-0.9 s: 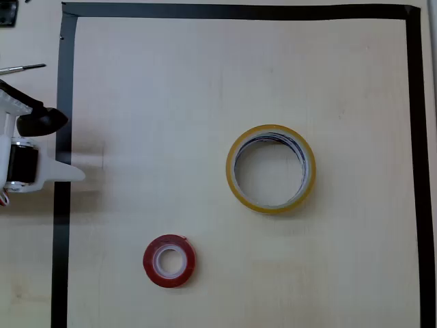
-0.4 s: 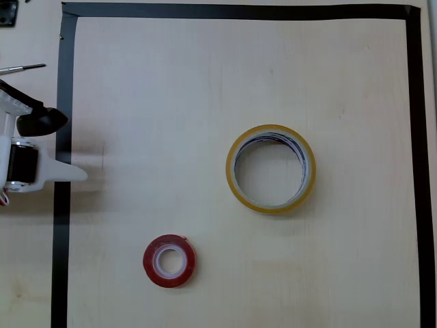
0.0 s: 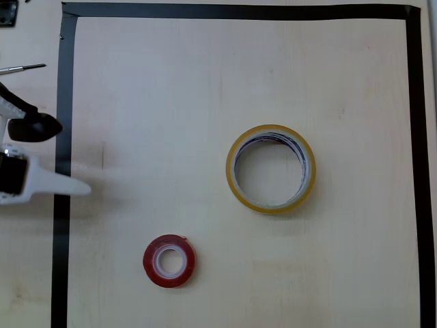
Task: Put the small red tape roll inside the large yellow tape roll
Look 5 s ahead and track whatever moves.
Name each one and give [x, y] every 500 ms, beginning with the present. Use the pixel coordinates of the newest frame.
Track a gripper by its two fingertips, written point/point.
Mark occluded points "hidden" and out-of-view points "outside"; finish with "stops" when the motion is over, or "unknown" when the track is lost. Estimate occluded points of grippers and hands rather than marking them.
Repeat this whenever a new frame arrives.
small red tape roll: [169, 261] [169, 261] [169, 261] [172, 264] [174, 228] [218, 196] [263, 174] [266, 179] stops
gripper: [75, 186]/[85, 187] [109, 223]/[128, 228] [133, 250]/[151, 257] [144, 258]/[159, 262] [140, 248]/[148, 250] [201, 182]/[210, 181] [241, 185]/[249, 185] [231, 181]/[261, 178] [160, 168]/[190, 163] [66, 180]/[69, 180] [70, 179]/[70, 179]

